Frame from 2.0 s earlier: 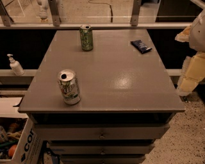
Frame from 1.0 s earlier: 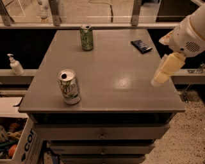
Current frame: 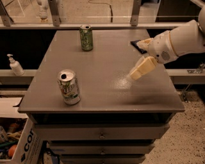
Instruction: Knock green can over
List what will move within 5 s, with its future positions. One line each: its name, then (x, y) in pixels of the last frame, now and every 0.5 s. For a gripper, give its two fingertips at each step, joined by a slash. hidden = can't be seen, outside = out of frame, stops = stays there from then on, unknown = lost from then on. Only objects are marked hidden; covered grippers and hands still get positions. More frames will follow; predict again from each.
robot gripper: (128, 78)/(137, 44) (125, 78)/(135, 44) (119, 78)/(130, 47) (110, 76)/(125, 49) (101, 70)/(119, 46) (97, 68)/(116, 45) (90, 61)/(111, 38) (83, 54)/(105, 33) (76, 49)/(96, 30) (74, 44)/(87, 31) (76, 41)/(86, 31)

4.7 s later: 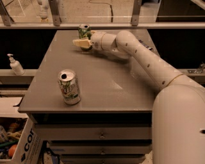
green can: (85, 37) (88, 36) (92, 34) (95, 34) (102, 38) (109, 43) (118, 48) (124, 49) (123, 49) (119, 47) (113, 45)
robot gripper: (73, 42)/(84, 31) (77, 41)/(87, 30) (80, 40)/(91, 29) (85, 42)/(95, 29) (94, 49)/(101, 33) (104, 55)/(107, 37) (113, 61)/(114, 41) (120, 63)/(119, 42) (122, 62)/(119, 42) (120, 61)/(115, 40) (116, 59)/(108, 39)

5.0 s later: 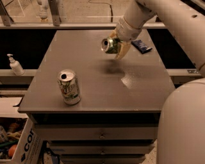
green can: (113, 45) (112, 49) (110, 53) (109, 55) (109, 56) (109, 60) (109, 65) (111, 66) (114, 68) stops
robot gripper: (116, 59)/(108, 39) (115, 62)/(107, 43) (114, 65)/(104, 47) (114, 68)/(103, 50) (113, 68)/(102, 51) (119, 71)/(99, 48) (124, 74)/(96, 45) (124, 74)/(96, 45) (124, 73)/(96, 44) (124, 74)/(100, 42) (124, 74)/(105, 40)

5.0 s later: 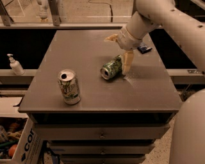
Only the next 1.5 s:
robot gripper: (124, 74)/(105, 40) (127, 78)/(117, 41) (131, 78)/(131, 42) (137, 81)/(146, 49)

